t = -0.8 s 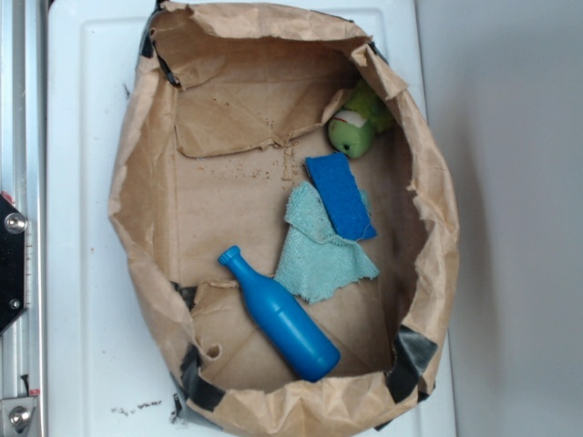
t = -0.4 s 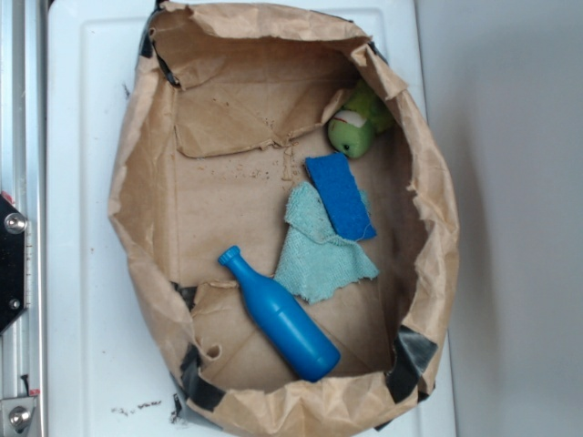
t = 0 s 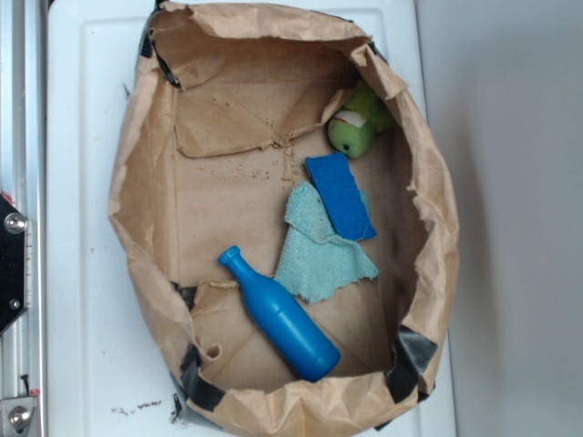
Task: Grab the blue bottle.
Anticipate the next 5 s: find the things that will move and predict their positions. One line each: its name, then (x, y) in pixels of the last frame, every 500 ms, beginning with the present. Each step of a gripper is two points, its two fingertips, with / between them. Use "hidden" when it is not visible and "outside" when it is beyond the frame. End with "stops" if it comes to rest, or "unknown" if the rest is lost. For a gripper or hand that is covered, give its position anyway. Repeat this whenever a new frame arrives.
blue plastic bottle: (286, 319) (286, 319) (286, 319) (286, 319) (286, 319) (286, 319) (286, 319) hidden hidden hidden (281, 262)
black robot gripper: outside outside outside (378, 178)/(372, 307) (339, 187)/(332, 310) (301, 195)/(293, 312) (279, 212)/(269, 323) (283, 240)/(271, 344) (286, 269)/(273, 366) (296, 275)/(287, 328) (295, 239)/(290, 289)

